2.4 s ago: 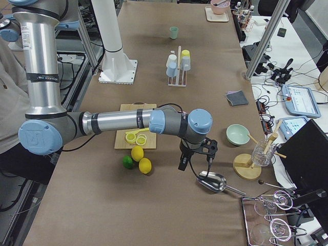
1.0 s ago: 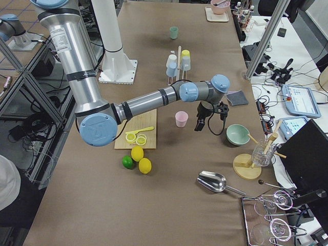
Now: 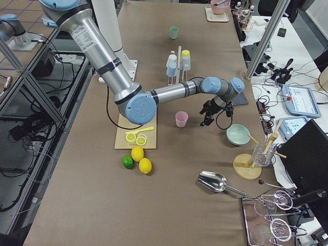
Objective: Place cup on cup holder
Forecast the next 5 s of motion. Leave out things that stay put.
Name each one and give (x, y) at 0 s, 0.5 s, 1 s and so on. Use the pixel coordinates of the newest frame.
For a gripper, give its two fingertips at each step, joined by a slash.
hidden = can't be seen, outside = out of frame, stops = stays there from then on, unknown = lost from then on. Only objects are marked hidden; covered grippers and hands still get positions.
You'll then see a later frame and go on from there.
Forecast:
pink cup: (181, 119) (181, 119) (181, 119) (181, 119) (181, 119) (181, 119) (181, 119) (182, 119) (184, 116) (187, 113) (191, 109)
robot's left gripper: outside outside/(213, 3) (204, 7)/(206, 13) (197, 13)/(198, 20) (194, 18)/(195, 24) (186, 22)/(186, 28) (181, 25)/(179, 31) (177, 27)/(176, 33) (174, 29)/(172, 35) (171, 31)/(169, 36) (169, 32)/(168, 36)
robot's right gripper: (200, 114)/(200, 125) (194, 112)/(195, 122) (191, 114)/(192, 125) (189, 116)/(189, 127) (188, 116)/(186, 127) (186, 116)/(184, 126) (183, 116)/(182, 126) (182, 116)/(181, 127) (180, 117)/(179, 127) (181, 117)/(180, 125) (191, 107)/(191, 116)

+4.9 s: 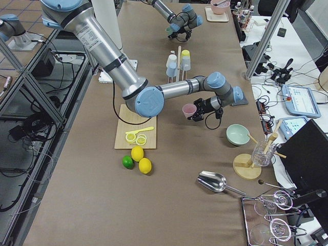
pink cup: (189, 111) (196, 104) (204, 98) (204, 91) (204, 84) (205, 79) (207, 75) (205, 70) (203, 64) (200, 59) (197, 58)
mint green cup: (171, 32) (177, 27) (183, 23) (193, 22) (202, 22) (206, 19) (206, 15) (196, 22) (187, 30) (178, 38) (173, 43)
robot's left gripper: (170, 32)/(168, 36) (172, 30)/(170, 35) (183, 26)/(182, 29) (195, 25)/(194, 29) (205, 26)/(205, 28) (213, 19)/(212, 21) (212, 16)/(209, 17) (206, 20)/(202, 21) (194, 30)/(190, 31) (184, 38)/(179, 40) (179, 43)/(175, 45)
robot's right gripper: (188, 110)/(188, 119) (199, 100)/(201, 110) (204, 92)/(208, 102) (203, 83)/(208, 92) (201, 77)/(207, 83) (202, 77)/(212, 78) (201, 73)/(211, 72) (200, 66)/(210, 64) (197, 61)/(206, 58) (194, 57)/(203, 55) (192, 57)/(200, 54)

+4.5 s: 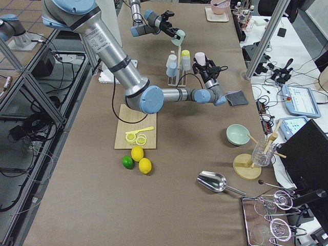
pink cup: (200, 59) (197, 58) (194, 58) (190, 58) (188, 62) (186, 68) (186, 70) (186, 70) (186, 70) (186, 70) hidden
mint green cup: (178, 37) (174, 42) (172, 45) (172, 46) (172, 49) (173, 53) stops
robot's left gripper: (184, 38)/(180, 39) (179, 43)/(175, 45) (179, 45)/(175, 47) (179, 45)/(175, 47) (179, 43)/(173, 47) (181, 41)/(175, 44) (196, 29)/(192, 33) (208, 24)/(205, 29) (206, 23)/(204, 28) (198, 19)/(197, 23) (191, 11)/(190, 15)
robot's right gripper: (194, 57)/(203, 55) (192, 57)/(201, 54) (187, 56)/(196, 54) (184, 57)/(192, 54) (183, 59)/(194, 55) (191, 53)/(202, 51) (204, 47)/(211, 51) (224, 48)/(218, 59) (218, 70)/(208, 81) (202, 89)/(196, 100) (185, 89)/(185, 102)

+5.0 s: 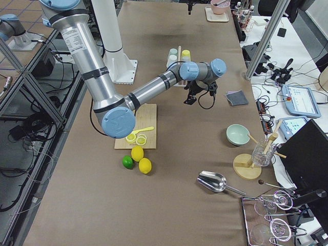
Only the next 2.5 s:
robot's left gripper: (191, 10)/(189, 14) outside/(183, 3) outside outside stops
robot's right gripper: (185, 90)/(185, 103) (186, 111)/(189, 124) (188, 129)/(186, 143) (189, 144)/(184, 159) (189, 147)/(185, 163) (190, 146)/(186, 162)

